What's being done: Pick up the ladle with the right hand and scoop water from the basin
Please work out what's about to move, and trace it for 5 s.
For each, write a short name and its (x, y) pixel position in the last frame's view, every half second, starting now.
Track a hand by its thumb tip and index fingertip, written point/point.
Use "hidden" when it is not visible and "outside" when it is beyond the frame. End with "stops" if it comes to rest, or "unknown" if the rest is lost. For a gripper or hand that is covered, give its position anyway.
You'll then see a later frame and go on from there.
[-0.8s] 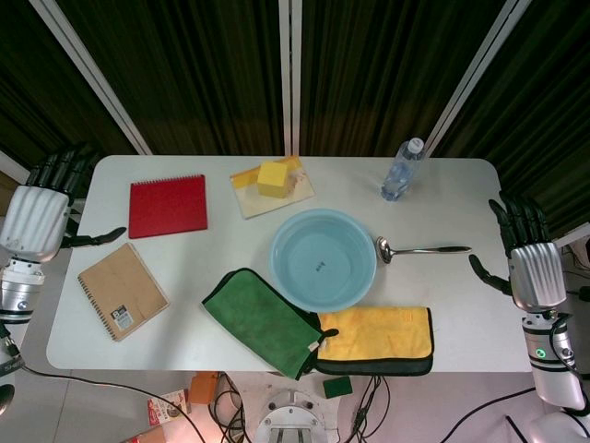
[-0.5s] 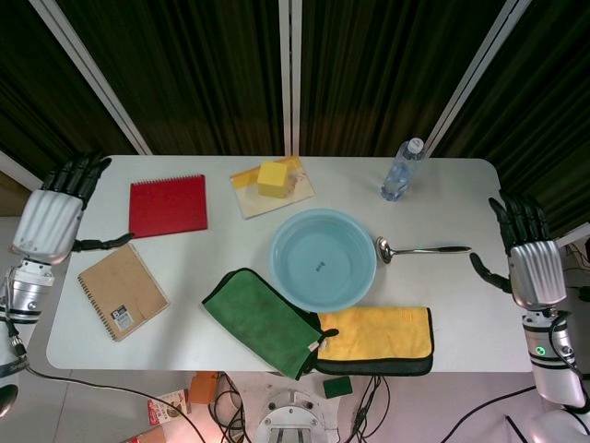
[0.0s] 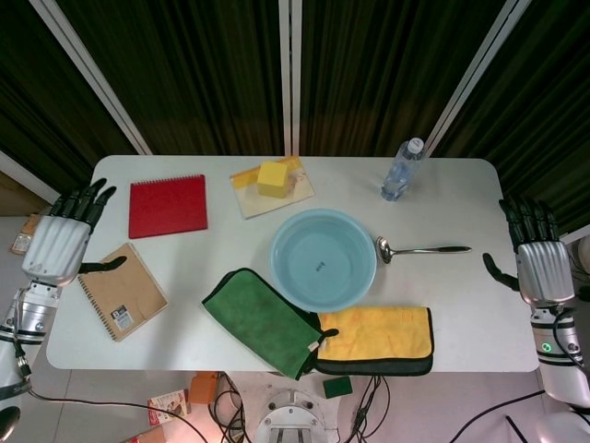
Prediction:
left hand: (126, 258)/(115, 187) (102, 286)/(91, 220) (95, 296)/(84, 232) (95, 299)/(88, 237) (95, 301)/(90, 239) stops
right hand: (485, 254)/(501, 200) (483, 262)/(488, 215) (458, 259)/(453, 221) (435, 258)/(429, 230) (426, 257)/(423, 233) (425, 255)/(423, 235) (425, 254)/(424, 235) (425, 253)/(425, 234) (424, 252)/(425, 237) (424, 251)/(426, 243) (426, 250)/(428, 244)

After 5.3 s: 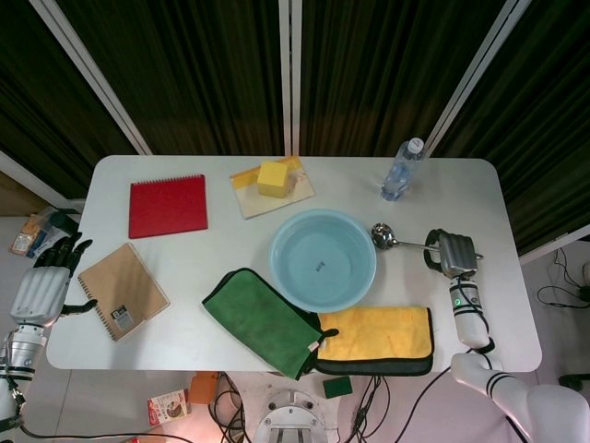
metal ladle: (422, 246) (422, 246) (424, 242) (413, 229) (381, 230) (357, 233) (341, 237) (339, 242) (345, 246) (353, 245) (352, 242)
left hand: (97, 301)/(92, 240) (97, 301)/(92, 241) (97, 301)/(92, 240) (95, 299)/(89, 238) (91, 297)/(83, 237) (87, 296)/(77, 235) (80, 295)/(67, 234) (79, 296)/(67, 235) (83, 297)/(72, 236) (85, 296)/(76, 235) (88, 295)/(77, 235)
right hand: (426, 250)/(429, 244) (427, 250)/(429, 245) (428, 246)/(431, 241) (419, 234)/(421, 227) (388, 232)/(387, 224) (368, 237)/(361, 229) (350, 242)/(341, 234) (348, 246)/(341, 237) (354, 247)/(350, 238) (361, 247)/(357, 236) (360, 244)/(357, 233)

